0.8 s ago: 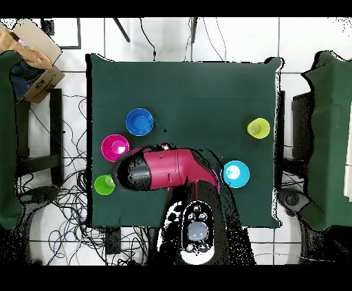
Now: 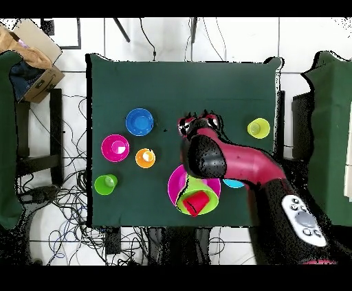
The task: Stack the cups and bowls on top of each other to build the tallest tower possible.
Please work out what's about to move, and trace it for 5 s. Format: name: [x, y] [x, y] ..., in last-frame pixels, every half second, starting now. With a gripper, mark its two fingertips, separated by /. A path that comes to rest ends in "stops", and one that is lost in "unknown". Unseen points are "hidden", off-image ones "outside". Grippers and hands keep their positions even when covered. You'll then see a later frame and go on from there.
robot gripper: [190, 113]/[206, 110] [193, 107]/[210, 105] [169, 109]/[185, 105] [157, 112]/[173, 107] [147, 118]/[163, 112] [136, 125]/[151, 119] [146, 125]/[161, 119] [158, 127]/[172, 122] [163, 127]/[178, 122] [170, 126]/[185, 121] [184, 125]/[200, 120]

